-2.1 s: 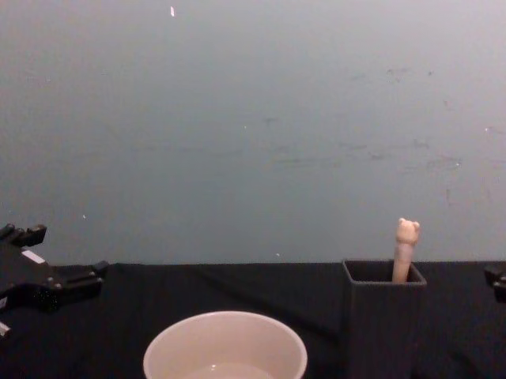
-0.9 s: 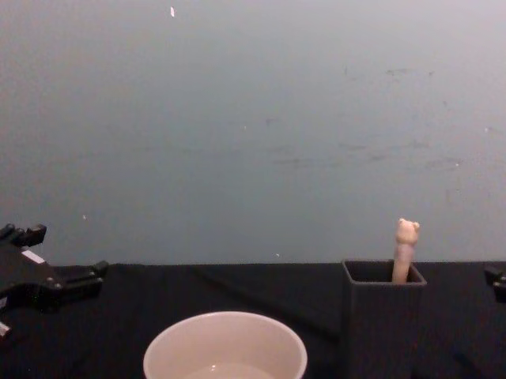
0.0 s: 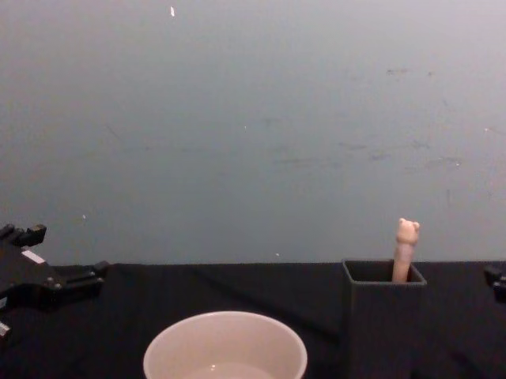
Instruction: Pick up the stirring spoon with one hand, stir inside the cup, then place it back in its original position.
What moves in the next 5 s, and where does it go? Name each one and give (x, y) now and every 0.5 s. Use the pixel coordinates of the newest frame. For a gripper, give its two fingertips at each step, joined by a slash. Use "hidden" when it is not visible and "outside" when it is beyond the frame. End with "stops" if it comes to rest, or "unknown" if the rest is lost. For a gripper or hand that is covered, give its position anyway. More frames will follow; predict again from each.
spoon with bear-shaped handle: (393, 302) (393, 302) (393, 302) (393, 302) (393, 302) (393, 302) (394, 302) (397, 302) (399, 256) (359, 227) (318, 199)
robot's right gripper: (494, 275)/outside (484, 258)/outside (440, 248)/(489, 228) (391, 252)/(439, 234) (378, 252)/(427, 235) (382, 250)/(423, 235) (394, 246)/(413, 239) (399, 244)/(410, 240) (407, 189)/(418, 186) (434, 91)/(446, 90) (366, 86)/(377, 85)

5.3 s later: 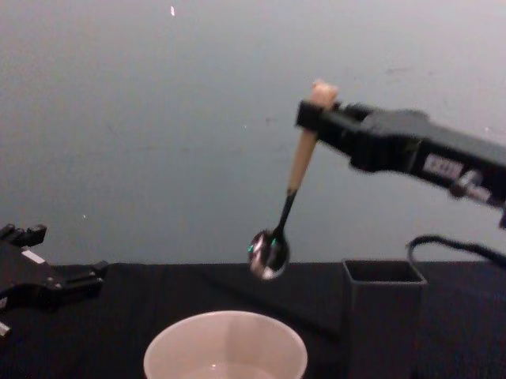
spoon with bear-shaped handle: (294, 182) (267, 233) (239, 284) (238, 308) (253, 313) (237, 324) (218, 310) (229, 294) (231, 302) (220, 319) (207, 316)
robot's right gripper: (306, 114)/(317, 111) (243, 202)/(255, 193) (223, 245)/(234, 234) (221, 256)/(233, 245) (249, 255)/(260, 244) (236, 273)/(247, 261) (199, 253)/(212, 242) (225, 237)/(237, 228) (252, 239)/(263, 230) (238, 266)/(250, 255) (200, 256)/(212, 245)

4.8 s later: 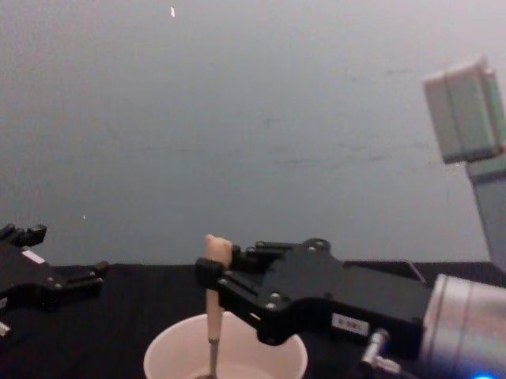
spoon with bear-shaped handle: (213, 329) (226, 303) (251, 295) (245, 310) (226, 323) (227, 294) (244, 291) (257, 306) (226, 323) (224, 298) (236, 295)
robot's right gripper: (205, 268)/(217, 256) (220, 241)/(232, 232) (243, 237)/(255, 228) (258, 248)/(269, 238) (208, 262)/(221, 251) (220, 237)/(233, 228) (237, 234)/(250, 225) (259, 247)/(271, 238) (211, 263)/(224, 252) (218, 239)/(231, 231) (230, 238)/(242, 229)

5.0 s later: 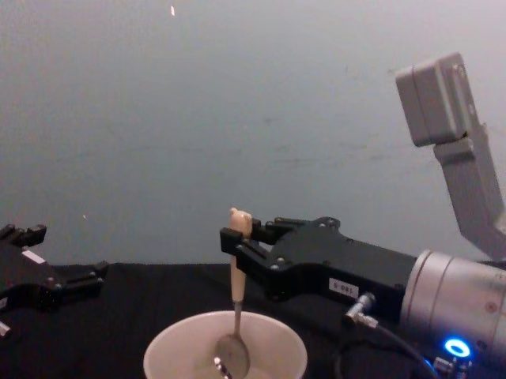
spoon with bear-shaped handle: (236, 295) (269, 218) (311, 154) (380, 153) (391, 196) (386, 241) (386, 279) (386, 295) (387, 299) (390, 301) (394, 303)
robot's right gripper: (230, 238)/(242, 229) (244, 180)/(257, 172) (323, 75)/(335, 70) (389, 91)/(401, 85) (393, 129)/(405, 124) (388, 180)/(400, 177) (390, 223)/(402, 220) (389, 240)/(402, 237) (391, 243)/(403, 239) (383, 243)/(407, 237) (369, 246)/(418, 233)

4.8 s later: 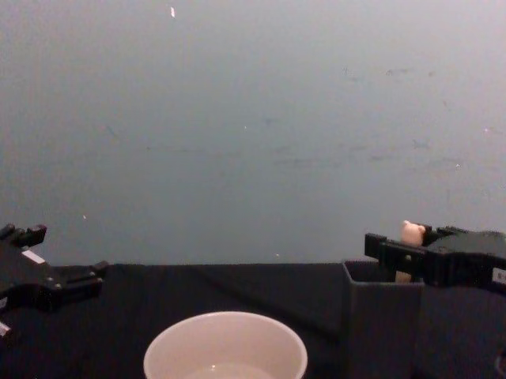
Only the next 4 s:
robot's right gripper: (374, 245)/(413, 234) (367, 242)/(423, 226) (434, 162)/(500, 149) (429, 293)/(489, 266) (429, 291)/(490, 264) stops

